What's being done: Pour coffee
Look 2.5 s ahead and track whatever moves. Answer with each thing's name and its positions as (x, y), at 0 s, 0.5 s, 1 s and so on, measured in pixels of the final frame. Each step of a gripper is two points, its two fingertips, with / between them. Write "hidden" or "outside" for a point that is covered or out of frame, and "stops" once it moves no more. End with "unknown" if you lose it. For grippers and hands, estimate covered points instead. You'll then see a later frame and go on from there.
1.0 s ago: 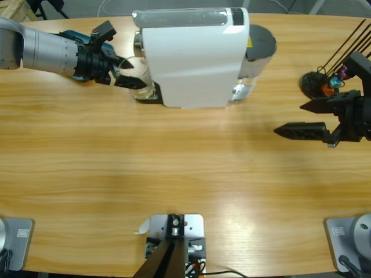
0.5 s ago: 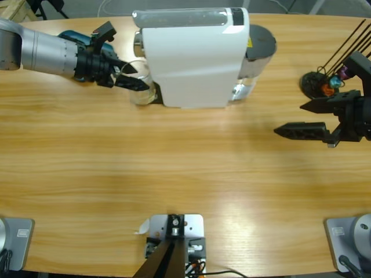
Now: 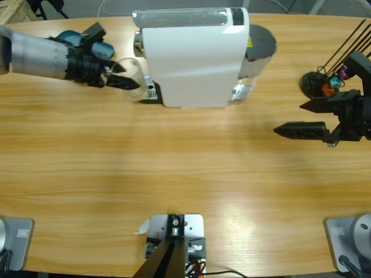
clear glass cup: (129, 80) (103, 64) (77, 49) (67, 45) stops
robot's left gripper: (122, 70)/(124, 73) (66, 33)/(66, 33) (50, 25)/(50, 25) (55, 38)/(65, 39) (47, 40)/(73, 41) (13, 24)/(44, 30)

